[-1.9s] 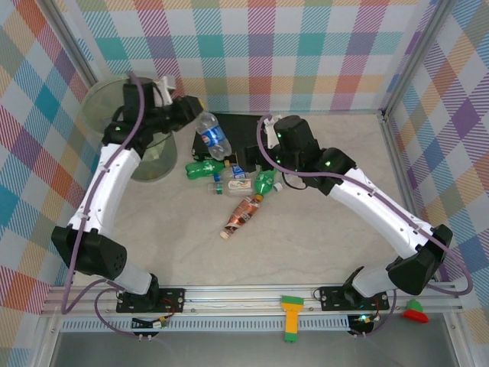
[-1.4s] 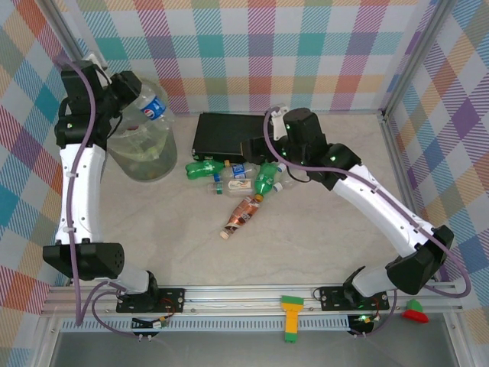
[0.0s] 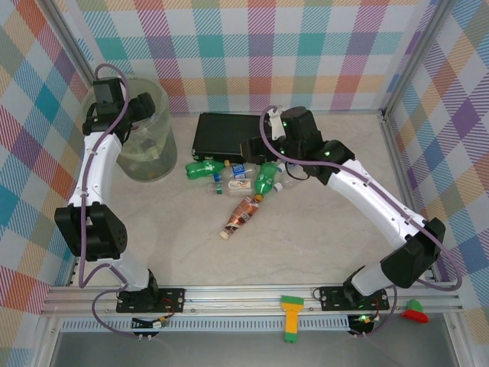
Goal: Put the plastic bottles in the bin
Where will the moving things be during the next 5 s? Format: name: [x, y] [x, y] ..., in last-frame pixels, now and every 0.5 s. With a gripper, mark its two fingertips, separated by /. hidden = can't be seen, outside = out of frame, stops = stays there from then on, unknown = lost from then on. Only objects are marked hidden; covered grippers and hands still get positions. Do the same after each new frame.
brown coffee bottle: [241, 216] [241, 216] [241, 216] [241, 216] [241, 216] [245, 218] [257, 224] [259, 222] [257, 209] [245, 181] [243, 186]
robot's left gripper: [123, 109]/[145, 102] [124, 112]/[150, 101] [147, 112]/[172, 101] [157, 138]/[182, 127] [163, 148]/[189, 138] [166, 149]/[190, 139] [167, 151]/[191, 141] [168, 152]/[192, 141] [181, 151]/[200, 137] [211, 158]/[224, 145] [232, 174]/[244, 165]
robot's right gripper: [245, 146]/[271, 138] [246, 146]/[273, 139] [251, 162]/[278, 164] [240, 202]/[265, 207] [230, 217]/[254, 222] [240, 226]/[259, 229] [251, 239]/[269, 240] [254, 245]/[264, 244] [256, 232]/[265, 231] [247, 211]/[256, 208] [244, 212]/[253, 209]

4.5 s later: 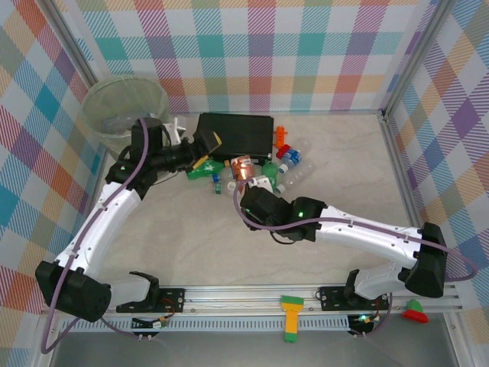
brown coffee bottle: [245, 180] [243, 186] [244, 185] [213, 160] [178, 131] [142, 104] [124, 95] [121, 95] [127, 103] [131, 109] hidden
robot's left gripper: [207, 155]/[220, 142] [230, 173]/[242, 164] [237, 174]/[245, 169] [232, 151]/[242, 147] [190, 118]/[203, 112] [126, 93]/[137, 84] [103, 82]/[115, 73] [105, 81]/[118, 75] [103, 88]/[129, 77] [105, 93]/[131, 80] [111, 90]/[136, 74]
robot's right gripper: [247, 211]/[256, 209] [245, 212]/[253, 209] [245, 212]/[253, 209] [242, 203]/[271, 190] [257, 182]/[285, 170] [250, 171]/[279, 159] [241, 159]/[268, 149] [235, 154]/[262, 146] [235, 154]/[262, 147] [238, 161]/[265, 155] [249, 159]/[276, 157]

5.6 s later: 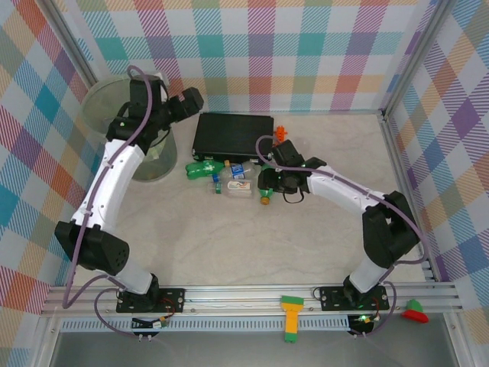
green bottle with orange cap: [267, 182] [267, 181] [268, 179] [272, 171] [274, 154] [270, 151] [268, 150] [256, 145] [207, 126] [134, 100] [123, 94]
robot's left gripper: [171, 110]/[196, 98] [183, 124]/[208, 112] [183, 127]/[209, 116] [187, 128]/[212, 115] [227, 141]/[247, 128] [258, 149]/[274, 139] [267, 152]/[278, 145] [260, 147]/[271, 140] [189, 114]/[199, 104] [123, 100]/[131, 87] [109, 95]/[116, 82]
robot's right gripper: [262, 184]/[277, 186] [262, 195]/[275, 197] [262, 198]/[271, 200] [268, 193]/[275, 194] [270, 179]/[277, 178] [266, 176]/[273, 175] [265, 177]/[273, 175] [259, 176]/[283, 171] [261, 167]/[284, 162] [256, 167]/[280, 162] [253, 161]/[276, 156]

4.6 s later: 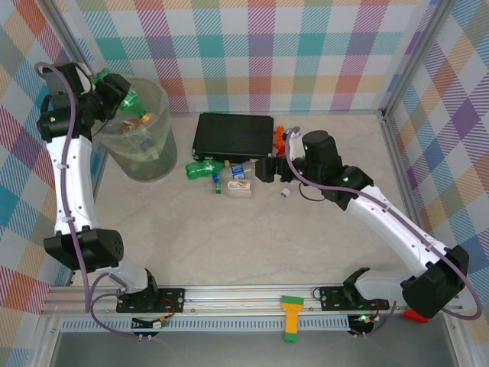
green bottle with orange cap: [125, 96] [122, 94] [132, 103] [144, 108] stops
clear unlabelled bottle with white cap: [299, 178] [299, 178] [299, 178] [299, 178] [299, 178] [299, 178] [299, 178] [304, 173] [309, 167] [296, 153] [278, 146]
robot's left gripper: [118, 99]/[126, 85] [111, 95]/[118, 82] [120, 108]/[132, 87] [117, 107]/[131, 83] [155, 97]/[178, 78] [197, 125]/[224, 115] [198, 142]/[225, 132] [195, 141]/[222, 130] [203, 140]/[228, 128] [227, 136]/[246, 122] [252, 141]/[269, 129]
robot's right gripper: [256, 166]/[279, 161] [253, 161]/[276, 156] [252, 161]/[276, 157] [252, 160]/[276, 157] [267, 162]/[293, 164] [280, 185]/[297, 191] [280, 190]/[294, 197] [286, 191]/[296, 196] [295, 185]/[302, 188] [286, 177]/[294, 178] [270, 170]/[277, 169]

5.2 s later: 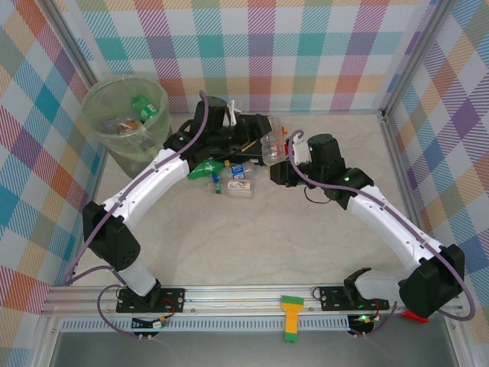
clear unlabelled bottle with white cap: [274, 144] [269, 145] [252, 139] [203, 120] [148, 102] [118, 107] [106, 116] [107, 122] stops
robot's left gripper: [255, 140]/[271, 129] [266, 142]/[278, 133] [262, 140]/[274, 133] [207, 114]/[217, 104] [134, 93]/[142, 80] [97, 96]/[106, 82] [82, 105]/[94, 92] [80, 113]/[101, 92] [86, 106]/[109, 85] [143, 98]/[171, 83] [185, 151]/[213, 141]
robot's right gripper: [269, 171]/[276, 170] [267, 174]/[273, 173] [260, 174]/[281, 169] [262, 170]/[283, 165] [262, 166]/[284, 161] [263, 163]/[285, 159] [259, 162]/[282, 158] [258, 160]/[280, 158] [259, 159]/[281, 157] [275, 154]/[299, 159] [273, 159]/[294, 165]

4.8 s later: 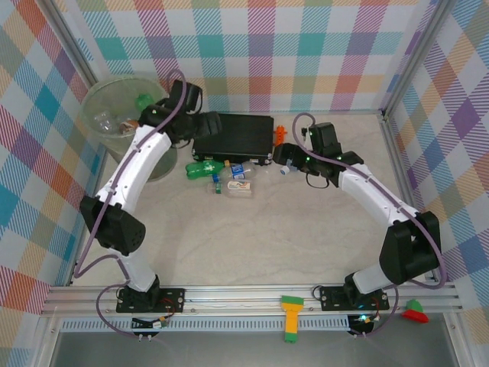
clear bottle with white label and green cap: [235, 188] [235, 188] [234, 189] [234, 196] [231, 202] [231, 202] [229, 201] [226, 199] [221, 190] [200, 150] [168, 122]
robot's left gripper: [183, 133]/[212, 125] [192, 178]/[217, 164] [186, 196]/[209, 178] [183, 199]/[205, 179] [190, 203]/[210, 186] [214, 205]/[231, 191] [224, 207]/[238, 196] [224, 207]/[236, 198] [214, 195]/[227, 188] [178, 142]/[197, 140] [120, 112]/[141, 110]
robot's right gripper: [276, 156]/[299, 162] [253, 173]/[272, 177] [234, 171]/[252, 173] [230, 191]/[248, 192] [233, 194]/[250, 194] [273, 185]/[296, 187] [285, 185]/[310, 188] [286, 184]/[312, 187] [285, 182]/[310, 183] [282, 167]/[307, 167] [280, 161]/[305, 161]

